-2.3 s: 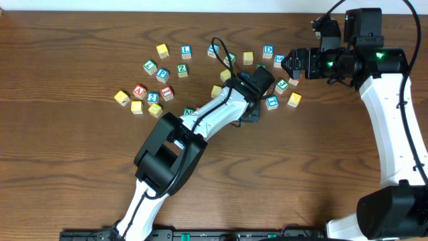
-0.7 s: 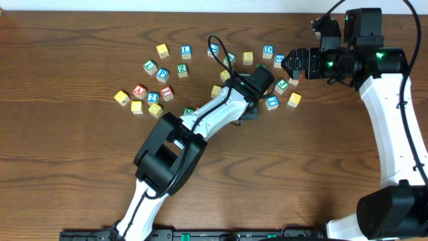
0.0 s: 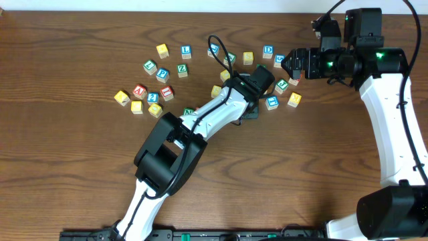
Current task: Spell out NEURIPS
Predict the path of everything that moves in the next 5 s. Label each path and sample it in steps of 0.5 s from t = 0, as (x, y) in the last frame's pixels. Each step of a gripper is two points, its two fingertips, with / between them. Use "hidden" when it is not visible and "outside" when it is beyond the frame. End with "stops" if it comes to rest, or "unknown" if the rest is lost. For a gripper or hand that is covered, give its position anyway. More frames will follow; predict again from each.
robot's left gripper: (235, 109)/(244, 110) (235, 106)/(244, 106) (234, 101)/(244, 102) (215, 91)/(225, 91) (183, 84)/(194, 84) (170, 82)/(181, 81) (170, 71)/(181, 70) (168, 65)/(179, 65) (167, 64)/(179, 64) (171, 65)/(182, 65) (172, 60)/(183, 60)

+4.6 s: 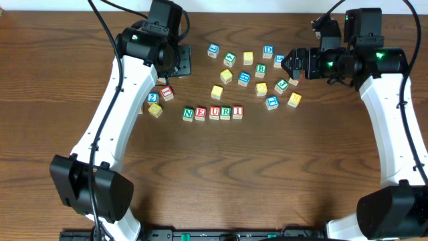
robot's left gripper: (171, 65)/(182, 64) (172, 60)/(184, 59) (180, 55)/(191, 55) (196, 61)/(208, 62) (183, 68)/(196, 69) (143, 61)/(158, 60) (147, 56)/(162, 57) (154, 63)/(170, 66) (154, 73)/(169, 77) (155, 70)/(170, 74) (160, 74)/(168, 77)
robot's right gripper: (283, 63)/(313, 61) (283, 63)/(313, 61) (283, 63)/(313, 61) (283, 63)/(313, 61) (283, 63)/(313, 61) (283, 60)/(313, 58) (281, 61)/(311, 58) (277, 66)/(306, 63) (276, 71)/(306, 68) stops

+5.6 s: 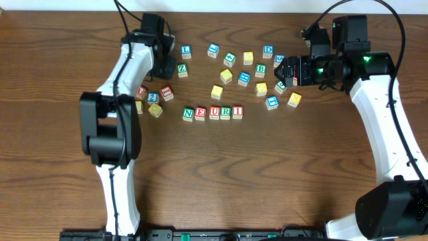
robot's left gripper: (159, 69)/(166, 71) (178, 77)/(186, 78) (232, 98)/(240, 99) (255, 109)/(263, 110) (251, 117)/(258, 118) (249, 112)/(256, 113) (247, 110)/(254, 111) (245, 111)/(255, 112) (245, 104)/(255, 106) (221, 71)/(233, 73) (162, 64)/(174, 63)
robot's right gripper: (276, 72)/(306, 69) (287, 68)/(317, 67) (331, 61)/(361, 72) (331, 62)/(361, 73) (331, 62)/(360, 73) (331, 62)/(360, 73) (331, 62)/(360, 73) (331, 62)/(360, 73) (331, 61)/(360, 73) (329, 59)/(357, 70) (315, 59)/(342, 68)

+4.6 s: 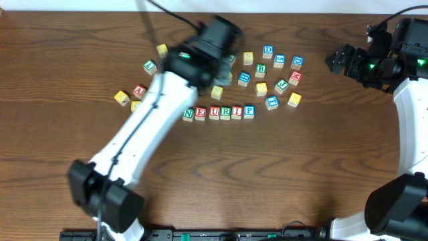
robot's left gripper: (204, 68)/(216, 68) (157, 63)/(169, 62) (141, 63)/(153, 61) (140, 62)/(152, 61) (141, 58)/(153, 56) (141, 57)/(153, 56) (141, 57)/(153, 56) (141, 57)/(153, 56) (141, 57)/(153, 56) (111, 58)/(123, 55) (111, 59)/(123, 56)
robot's right gripper: (327, 59)/(356, 70) (308, 60)/(336, 67) (266, 63)/(294, 65) (254, 67)/(282, 67) (255, 66)/(282, 68) (260, 68)/(285, 71) (254, 59)/(279, 62) (255, 60)/(280, 62) (254, 57)/(278, 61) (210, 75)/(229, 77) (212, 82)/(228, 85)

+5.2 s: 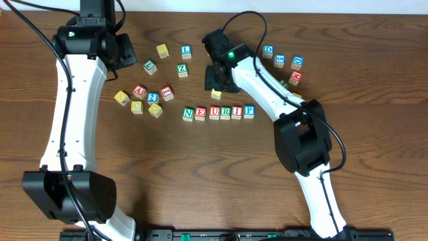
red I block: (236, 112) (236, 112) (236, 112) (236, 112) (236, 112) (236, 112) (236, 112) (235, 112) (232, 112) (229, 112) (227, 112)
blue P block: (249, 112) (249, 112) (249, 112) (249, 112) (249, 112) (249, 112) (249, 112) (246, 112) (242, 111) (239, 111) (236, 111)
yellow S block: (217, 92) (218, 92) (219, 92) (232, 91) (263, 90) (266, 105) (261, 111) (257, 111) stops
robot's right gripper: (210, 85)/(226, 87) (213, 91)/(222, 91) (215, 89)/(222, 89) (223, 78)/(229, 77) (263, 79)/(270, 78) (262, 103)/(268, 102) (259, 108)/(265, 108) (257, 109)/(263, 109) (250, 108)/(256, 108) (246, 108)/(255, 107) (243, 108)/(258, 107)

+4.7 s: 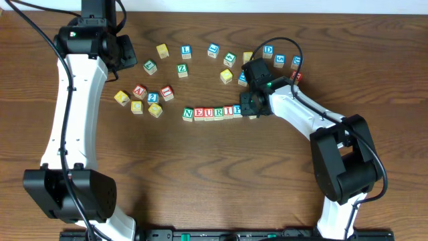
yellow S block: (252, 112) (255, 112) (255, 113) (255, 114) (253, 114) (249, 114) (245, 114) (245, 114) (243, 114) (242, 114) hidden
robot's right gripper: (244, 108)/(257, 107) (243, 109)/(259, 108) (242, 105)/(258, 104) (261, 100)/(265, 101) (267, 114)/(267, 114) (264, 113)/(264, 113) (254, 113)/(254, 113) (252, 111)/(252, 111) (249, 109)/(249, 109) (252, 101)/(252, 101) (244, 120)/(244, 120)

